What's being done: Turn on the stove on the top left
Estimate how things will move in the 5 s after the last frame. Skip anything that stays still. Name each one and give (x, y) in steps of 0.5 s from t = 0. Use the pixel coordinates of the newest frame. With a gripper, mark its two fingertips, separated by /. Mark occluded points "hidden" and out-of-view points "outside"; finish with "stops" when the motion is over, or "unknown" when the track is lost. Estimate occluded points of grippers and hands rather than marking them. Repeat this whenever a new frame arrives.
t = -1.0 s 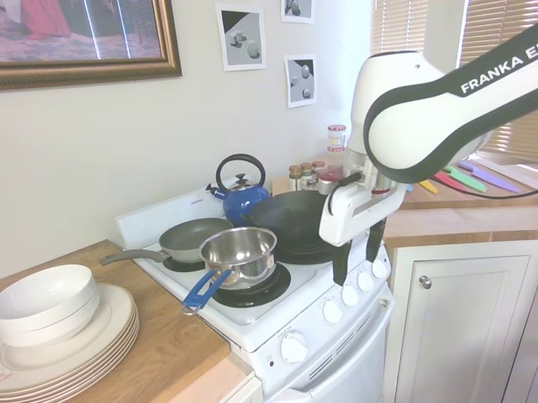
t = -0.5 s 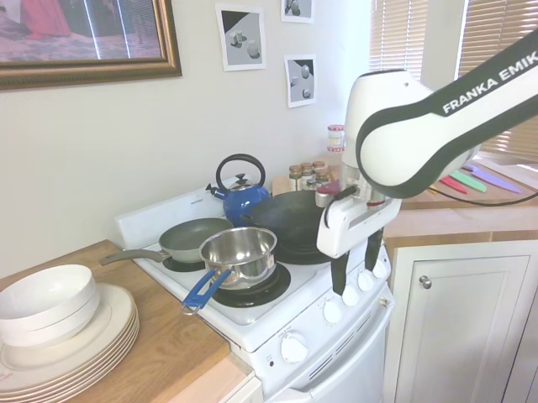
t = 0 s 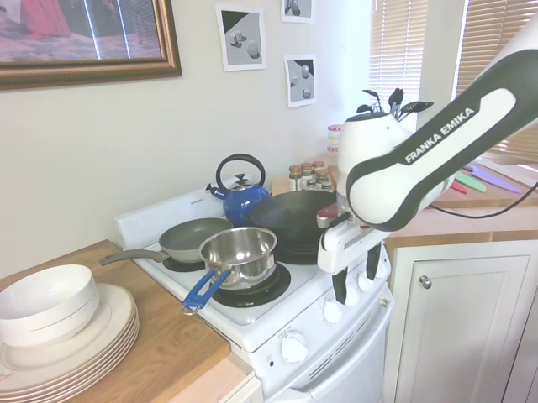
gripper: (368, 279)/(345, 298) (366, 283)/(349, 297) (361, 284)/(355, 289) (361, 282)/(361, 282) (359, 283)/(359, 283) (356, 287)/(356, 287) (354, 288)/(354, 288) (351, 290)/(351, 290) (347, 294)/(347, 294) (346, 297)/(346, 297) (349, 302)/(349, 302)

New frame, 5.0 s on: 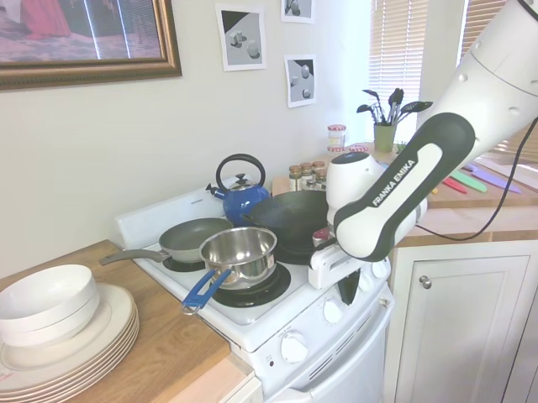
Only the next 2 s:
gripper: (349, 302)/(349, 302) (352, 306)/(352, 306) (345, 295)/(345, 295) (359, 287)/(359, 287) (367, 291)/(366, 292)

